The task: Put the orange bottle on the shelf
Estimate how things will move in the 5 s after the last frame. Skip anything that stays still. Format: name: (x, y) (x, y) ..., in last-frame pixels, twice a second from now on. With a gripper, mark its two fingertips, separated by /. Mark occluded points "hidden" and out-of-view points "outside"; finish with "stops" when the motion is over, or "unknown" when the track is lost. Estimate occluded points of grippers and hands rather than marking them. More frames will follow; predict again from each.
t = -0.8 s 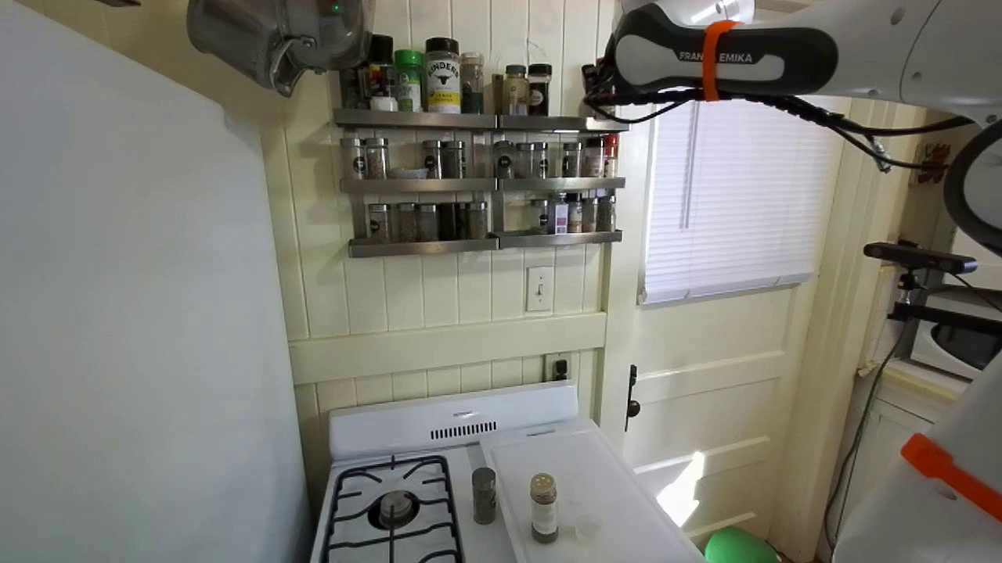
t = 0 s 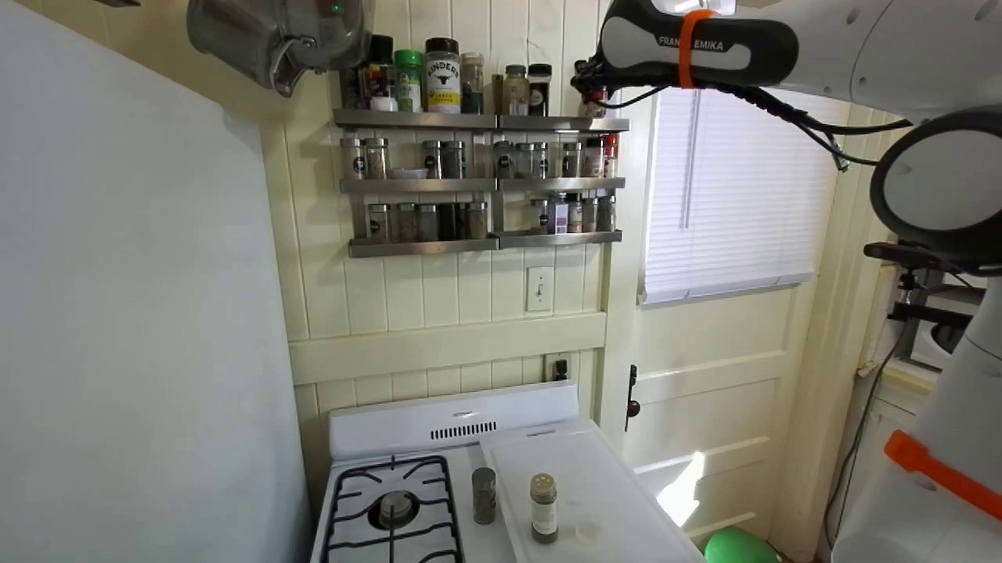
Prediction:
gripper: (608, 97)/(588, 101) (615, 95)/(595, 98) (611, 98)/(591, 102) (604, 97)/(585, 100) (606, 99)/(586, 101) (610, 99)/(591, 101) (602, 99)/(583, 101) (590, 108)/(571, 110) (590, 108)/(568, 111) (600, 112)/(562, 117) (602, 103)/(564, 108)

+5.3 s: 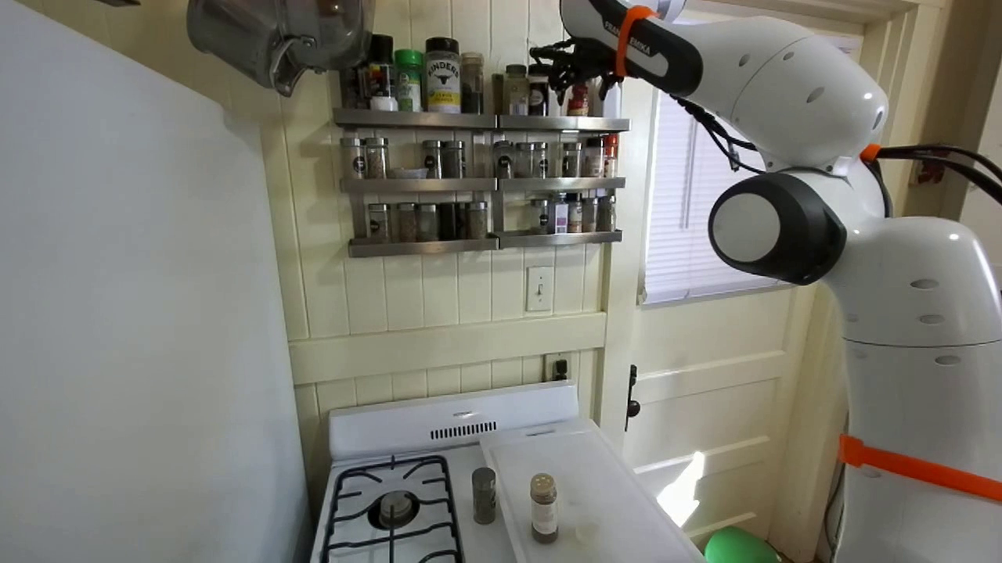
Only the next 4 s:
gripper: (602, 98)/(564, 103) (603, 91)/(564, 98) (602, 94)/(563, 102) (603, 95)/(564, 104) (603, 102)/(564, 109) (609, 118)/(570, 125) (624, 134)/(584, 143) (631, 146)/(591, 155) (628, 162)/(589, 169)

